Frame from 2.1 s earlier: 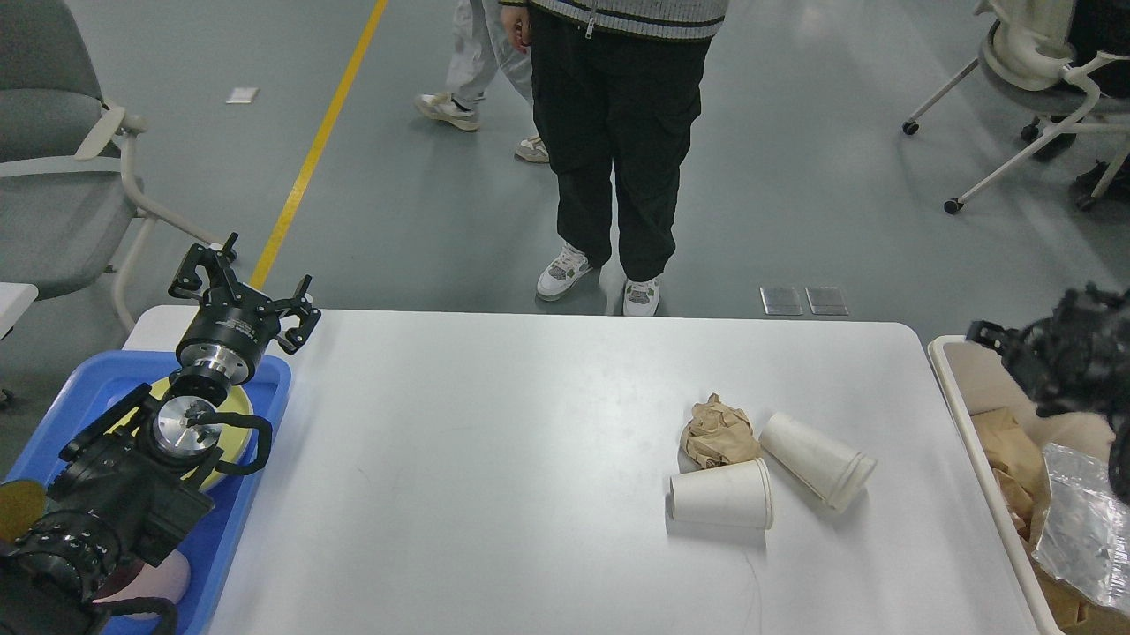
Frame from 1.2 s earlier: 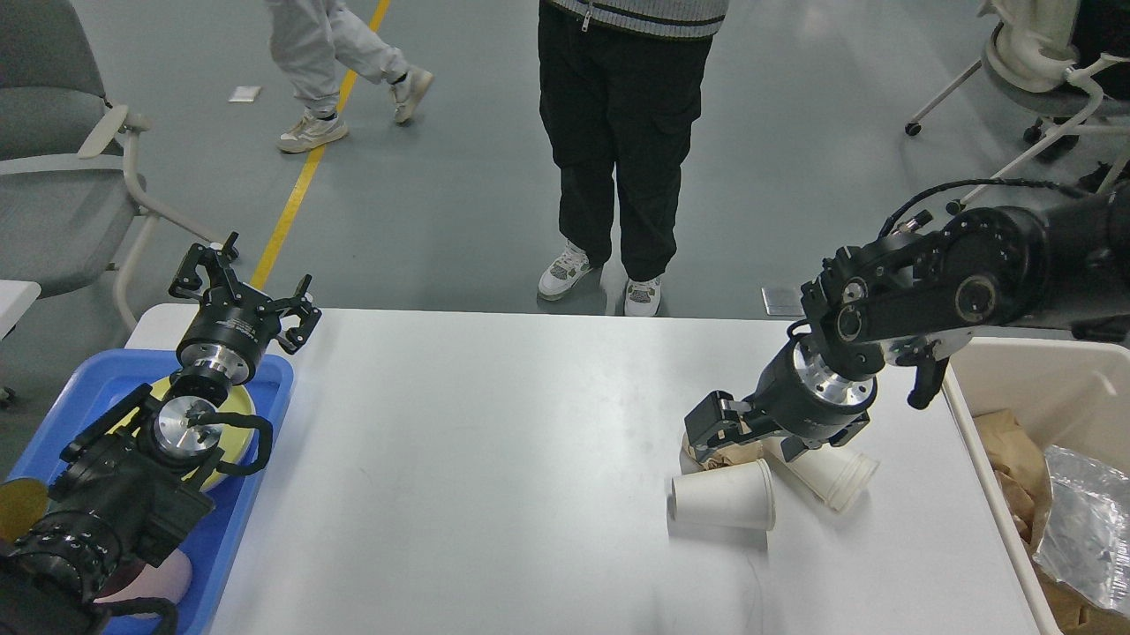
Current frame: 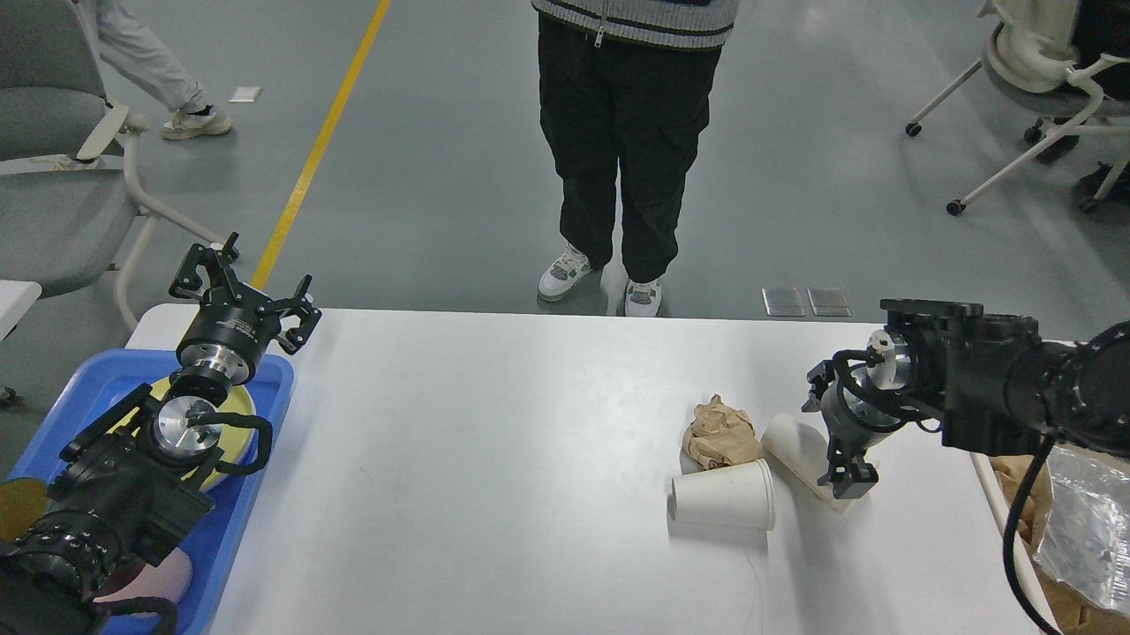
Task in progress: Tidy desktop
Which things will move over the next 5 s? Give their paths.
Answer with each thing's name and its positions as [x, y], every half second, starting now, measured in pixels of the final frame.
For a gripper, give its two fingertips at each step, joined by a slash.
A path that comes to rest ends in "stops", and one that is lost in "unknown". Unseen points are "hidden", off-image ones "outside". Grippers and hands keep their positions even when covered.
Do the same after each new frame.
white paper cup: [817, 462] [824, 467] [847, 391] [742, 339] [878, 352] hidden hidden [1043, 521] stops
robot's right gripper: [810, 414]/[824, 480] [805, 464]/[805, 464] [832, 399]/[832, 399] [733, 373]/[733, 373] [849, 394]/[849, 394] outside outside [1079, 405]/outside [858, 292]/[920, 331] [665, 353]/[742, 367] [711, 431]/[790, 424]

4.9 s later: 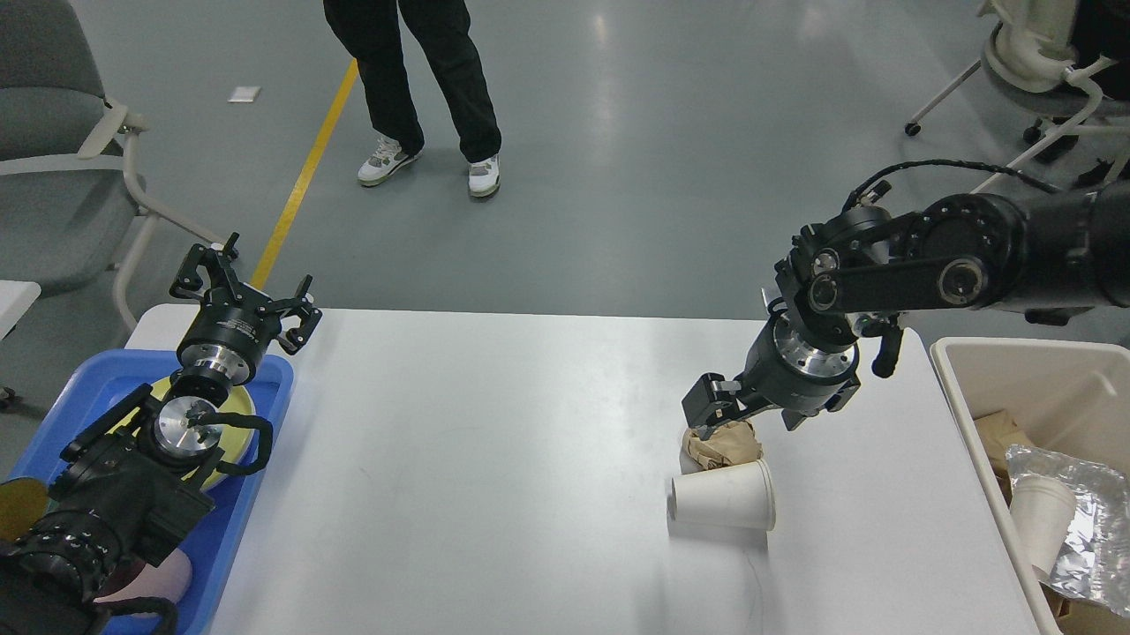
crumpled brown paper: [720, 434] [720, 437] [720, 437] [720, 437] [726, 416] [736, 396] [792, 405] [1064, 325] [1105, 375] [1008, 436] [999, 434]
robot's right gripper: [703, 435]/[782, 424] [724, 440]/[798, 452] [690, 441]/[759, 457] [698, 425]/[763, 443] [717, 448]/[717, 448] [727, 408]/[727, 408] [808, 408]/[808, 408] [1075, 340]/[1075, 340] [1059, 372]/outside [1033, 372]/[1111, 409] [1004, 335]/[1078, 371]

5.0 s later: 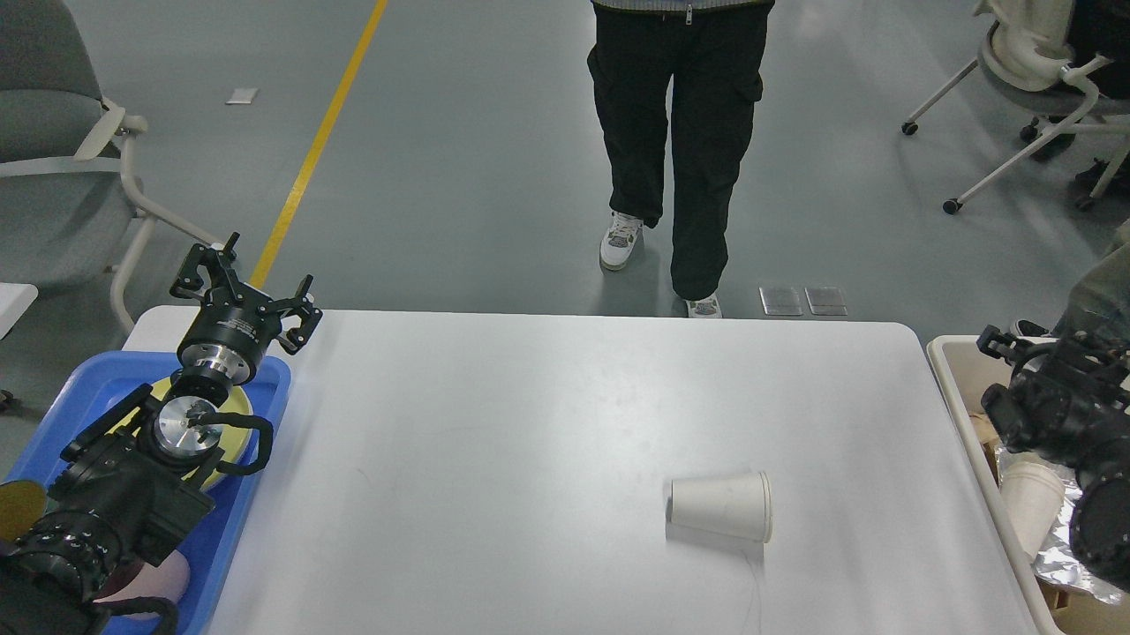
white paper cup: [720, 504] [722, 496] [719, 487] [720, 504] [715, 508] [722, 443] [798, 407] [1074, 409] hidden [1033, 504] hidden
robot's right gripper: [1006, 336]/[1080, 373] [809, 376]/[881, 407] [720, 456]/[781, 514] [696, 463]/[719, 533] [686, 511]/[686, 511] [698, 448]/[698, 448] [796, 437]/[796, 437] [1032, 413]/[1111, 448] [1040, 440]/[1119, 480] [943, 281]/[963, 345] [889, 175]/[836, 227]

